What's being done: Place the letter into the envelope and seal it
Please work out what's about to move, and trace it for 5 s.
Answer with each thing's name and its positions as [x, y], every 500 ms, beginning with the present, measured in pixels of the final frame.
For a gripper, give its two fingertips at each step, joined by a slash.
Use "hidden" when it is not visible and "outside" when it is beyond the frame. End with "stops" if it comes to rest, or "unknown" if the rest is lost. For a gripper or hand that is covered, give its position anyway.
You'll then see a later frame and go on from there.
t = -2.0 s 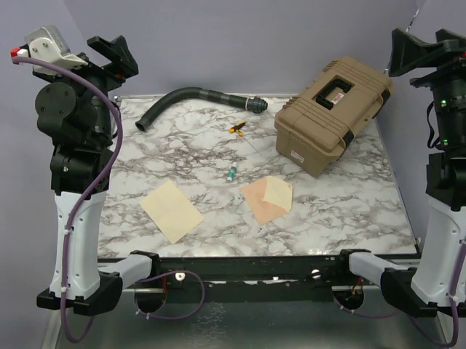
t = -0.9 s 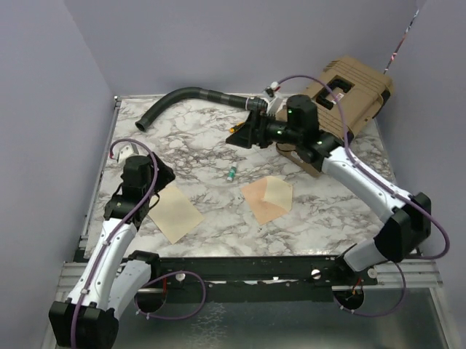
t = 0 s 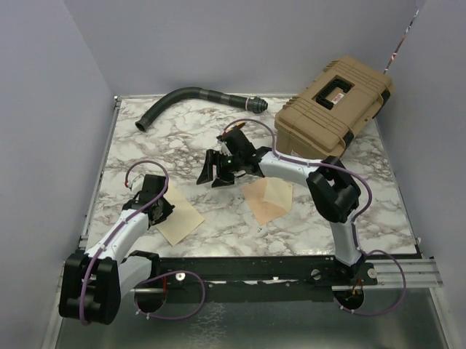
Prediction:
cream paper letter: [173, 214] [173, 214] [173, 214] [173, 213] [173, 211] [185, 182] [203, 163] [217, 161] [222, 161] [224, 164] [222, 169]
robot's left gripper: [168, 212]/[169, 212] [169, 211]/[169, 211] [169, 211]/[169, 211] [169, 211]/[169, 211] [171, 210]/[171, 210] [164, 168]/[181, 151] [176, 143]/[191, 125] [185, 149]/[194, 130] [199, 161]/[204, 139] [204, 164]/[205, 155] [206, 164]/[206, 154]
robot's right gripper: [197, 184]/[211, 186] [191, 193]/[205, 195] [199, 208]/[210, 210] [192, 217]/[201, 218] [194, 217]/[194, 217] [198, 183]/[198, 183] [212, 152]/[212, 152] [215, 144]/[215, 144] [209, 150]/[209, 150] [208, 148]/[208, 148] [205, 152]/[205, 152]

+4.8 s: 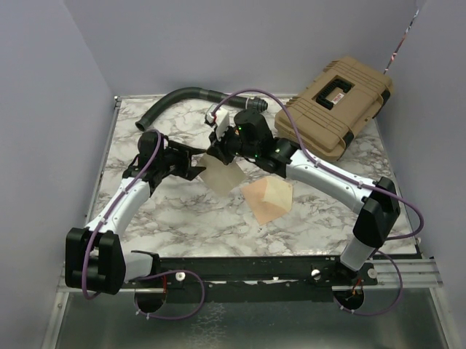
cream paper letter: [221, 172] [224, 165] [219, 142] [218, 119] [218, 112] [225, 109] [237, 98] [240, 96] [230, 114] [226, 126] [225, 133]
robot's left gripper: [205, 166]/[206, 151] [207, 158]/[207, 158] [205, 132]/[205, 132] [208, 104]/[208, 104] [211, 95]/[211, 95] [211, 92]/[212, 92] [213, 109]/[216, 108] [215, 107]/[215, 107] [213, 102]/[213, 102] [212, 102]/[212, 102] [222, 118]/[222, 118]
robot's right gripper: [206, 152]/[206, 152] [205, 153]/[206, 152] [202, 118]/[220, 107] [236, 117]/[248, 122] [241, 106]/[242, 104] [244, 101]/[244, 101] [263, 86]/[263, 86] [261, 88]/[261, 88] [254, 118]/[254, 104] [256, 121]/[260, 104] [247, 140]/[247, 123]

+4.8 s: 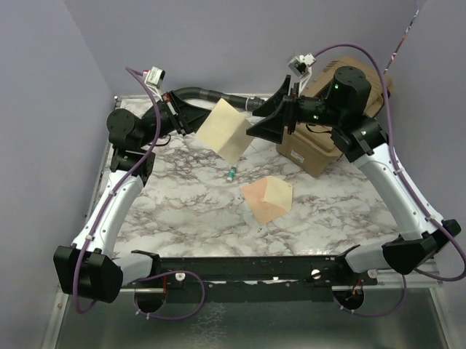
cream paper letter: [226, 131] [223, 136] [220, 137] [220, 133] [223, 133] [238, 133] [240, 142] [235, 153] [233, 149] [233, 139] [234, 119]
robot's left gripper: [219, 112]/[219, 112] [222, 119]/[222, 119] [222, 111]/[222, 111] [221, 107]/[221, 107] [219, 115]/[219, 115] [196, 130]/[204, 131] [196, 126]/[213, 131] [226, 141]/[232, 147] [231, 147]/[232, 149] [231, 134]/[231, 134] [230, 117]/[230, 117]
robot's right gripper: [247, 131]/[252, 113] [251, 149]/[247, 135] [250, 151]/[245, 138] [243, 148]/[237, 134] [240, 138]/[240, 138] [248, 131]/[248, 131] [245, 138]/[245, 138] [239, 143]/[239, 143] [236, 138]/[236, 138] [239, 133]/[249, 128] [242, 118]/[243, 118]

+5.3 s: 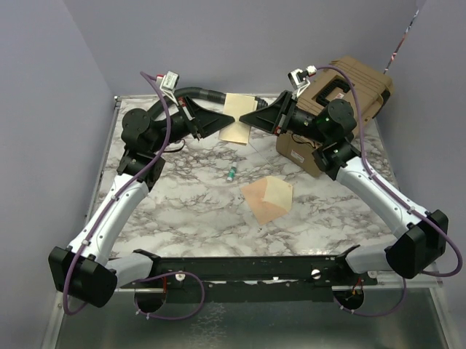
cream paper letter: [238, 119] [250, 127] [272, 176] [275, 190] [276, 197] [271, 200] [272, 192] [273, 201] [270, 206] [265, 206] [263, 207]
peach envelope: [267, 200] [267, 200] [267, 200] [267, 200] [270, 204] [266, 209] [265, 209] [265, 209] [262, 209] stops
robot's left gripper: [233, 116]/[233, 116] [230, 125]/[235, 122] [226, 168]/[240, 159] [220, 187]/[236, 179] [220, 189]/[236, 181] [217, 194]/[233, 186] [216, 204]/[230, 196] [223, 205]/[236, 198] [233, 213]/[245, 207] [239, 214]/[249, 209] [237, 214]/[249, 209]
robot's right gripper: [240, 117]/[240, 118] [248, 119]/[248, 119] [281, 179]/[281, 179] [282, 184]/[282, 184] [278, 189]/[278, 189] [270, 197]/[270, 197] [269, 184]/[269, 184] [278, 201]/[278, 201] [275, 205]/[275, 205] [267, 204]/[267, 204] [262, 204]/[262, 204]

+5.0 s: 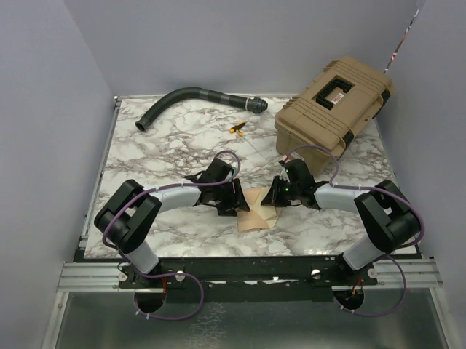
robot's left gripper: [237, 214]/[249, 209] [231, 212]/[245, 209] [232, 212]/[240, 210] [232, 212]/[239, 211] [231, 213]/[238, 211] [233, 212]/[239, 210] [237, 211]/[244, 209] [240, 212]/[245, 210] [242, 212]/[246, 211] [239, 209]/[247, 207] [243, 204]/[251, 202]
robot's right gripper: [262, 204]/[262, 204] [258, 204]/[258, 204] [254, 207]/[256, 208] [259, 206]/[271, 209] [261, 204]/[278, 209] [268, 205]/[283, 209] [271, 208]/[281, 211] [267, 210]/[272, 211] [263, 209]/[270, 210] [266, 204]/[277, 206] [267, 203]/[272, 204]

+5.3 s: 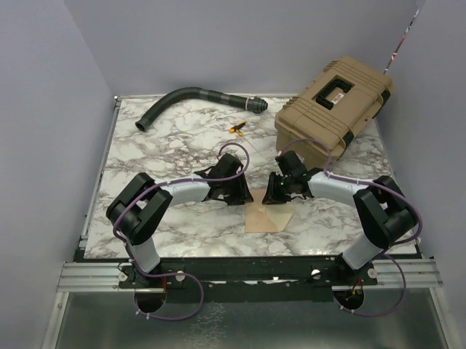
green and white glue stick: hidden hidden [232, 172] hidden hidden hidden [221, 148] [224, 144] [226, 149] [226, 149] hidden
robot's left gripper: [245, 203]/[252, 200] [243, 202]/[251, 200] [222, 185]/[235, 181] [223, 169]/[234, 168] [228, 174]/[233, 174] [228, 174]/[229, 174] [223, 156]/[224, 156] [223, 151]/[224, 151] [228, 151]/[228, 151] [227, 152]/[228, 152] [222, 149]/[234, 154]
robot's right gripper: [263, 202]/[266, 203] [262, 196]/[270, 198] [273, 189]/[286, 192] [270, 183]/[283, 185] [266, 183]/[279, 186] [263, 178]/[276, 181] [236, 145]/[248, 148] [224, 135]/[232, 134] [224, 145]/[229, 145] [225, 141]/[227, 141] [225, 140]/[226, 140]

